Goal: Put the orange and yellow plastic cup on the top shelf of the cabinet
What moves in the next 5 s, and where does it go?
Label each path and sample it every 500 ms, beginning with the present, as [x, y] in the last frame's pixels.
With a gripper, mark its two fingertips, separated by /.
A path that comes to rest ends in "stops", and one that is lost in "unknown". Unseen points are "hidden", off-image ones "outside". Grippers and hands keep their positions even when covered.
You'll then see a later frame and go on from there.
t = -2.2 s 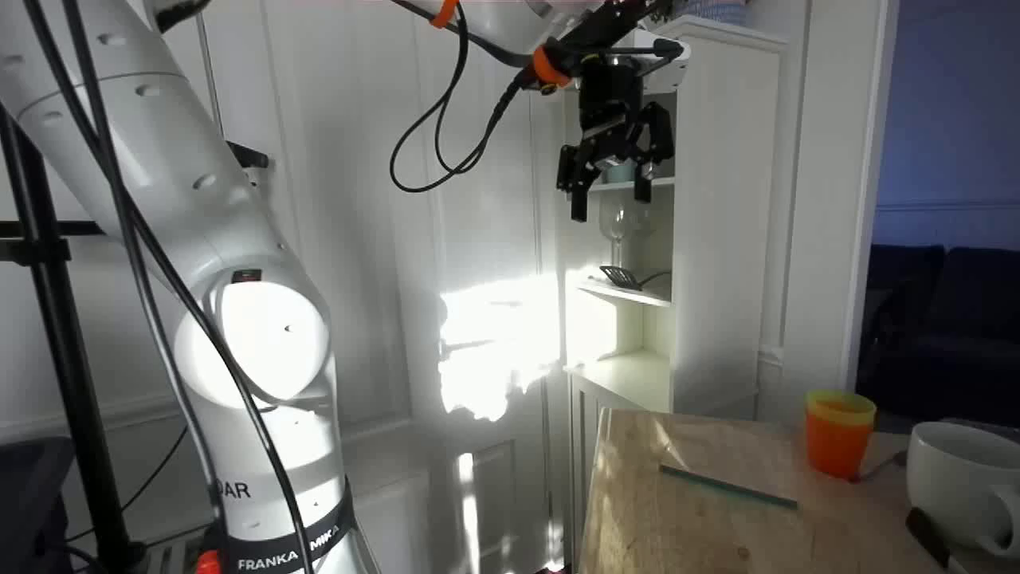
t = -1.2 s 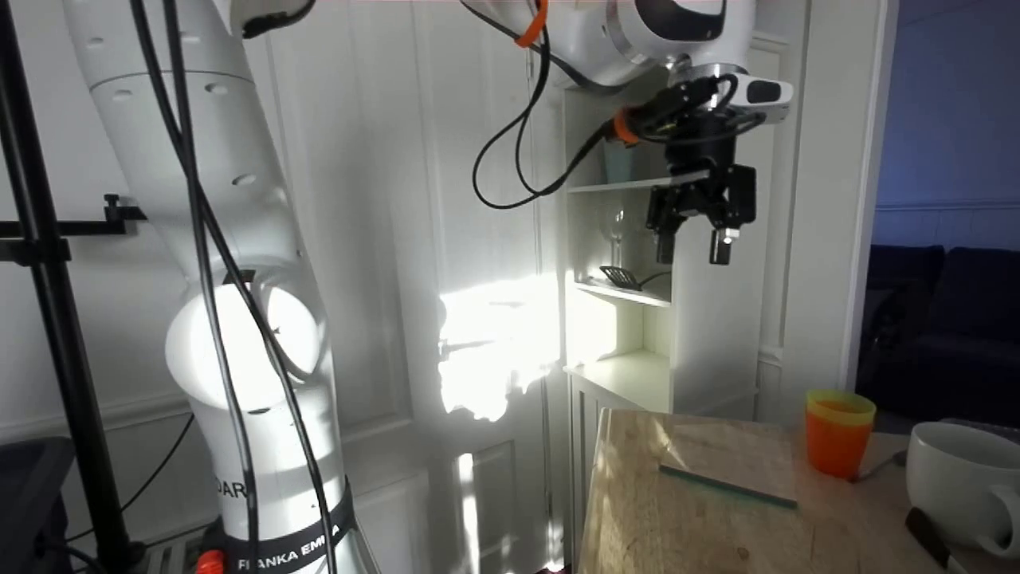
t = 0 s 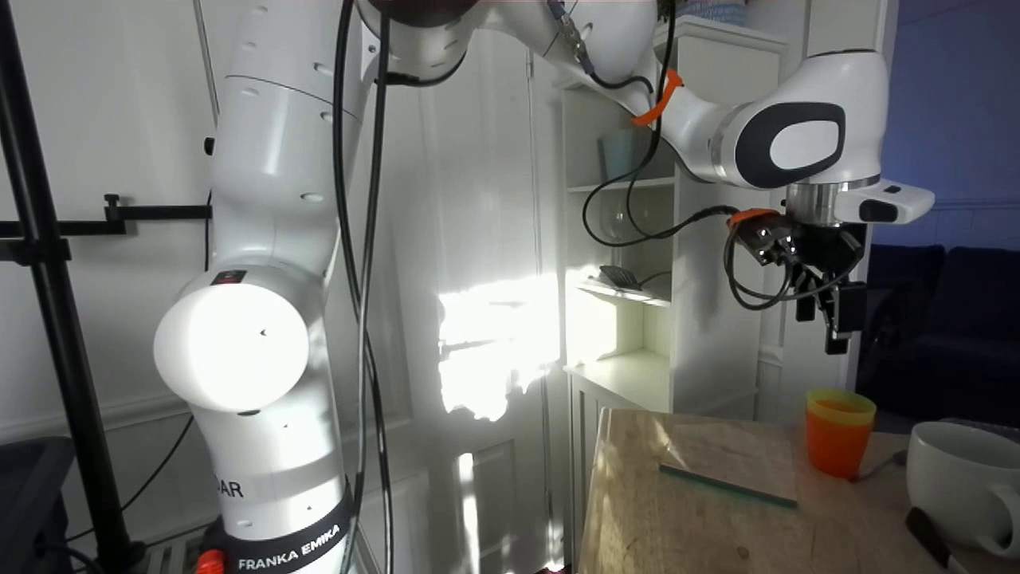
orange and yellow plastic cup: [838, 434] [838, 434] [838, 434] [838, 433] [834, 416] [793, 360] [696, 288] [601, 223] [564, 189] [551, 186] [541, 186]
gripper: [835, 352]/[807, 322] [845, 393]/[817, 360] [871, 427]/[846, 390] [867, 434]/[854, 411] [860, 423]/[858, 421] [810, 358]/[808, 356] [725, 272]/[723, 272] [620, 205]/[619, 205] [574, 171]/[573, 171] [575, 174]/[574, 174] [549, 175]/[549, 175]

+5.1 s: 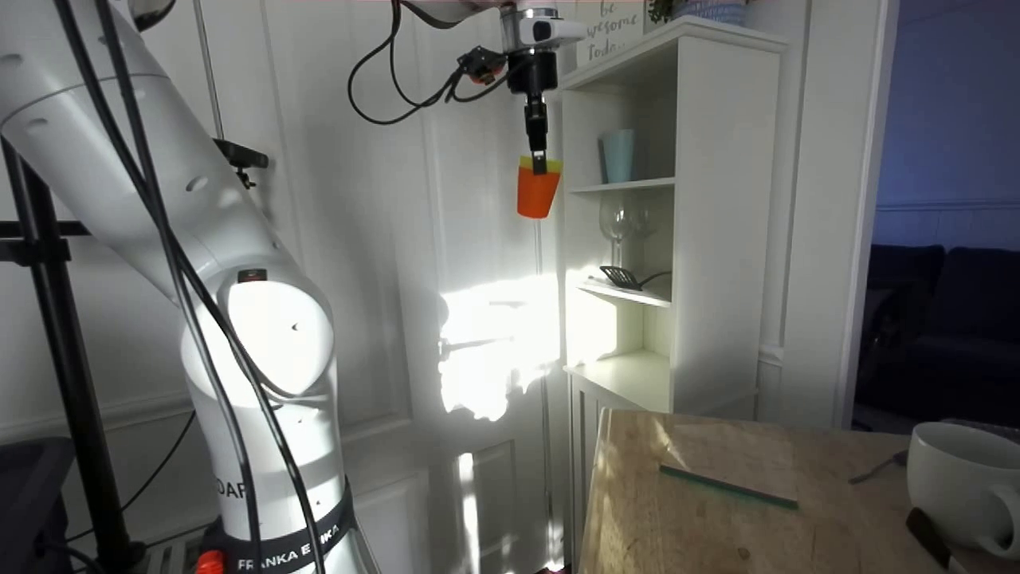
orange and yellow plastic cup: [539, 187] [575, 163] [609, 155] [621, 153] [634, 152] [647, 150] [655, 151] stops
gripper: [544, 173]/[544, 172] [571, 145]/[572, 145] [606, 140]/[607, 140] [617, 138]/[618, 137] [621, 139]/[622, 138] [642, 138]/[643, 138] [651, 140]/[652, 139] [651, 138]/[657, 132] [650, 133]/[663, 116] [638, 133]/[649, 116] [615, 121]/[614, 112]

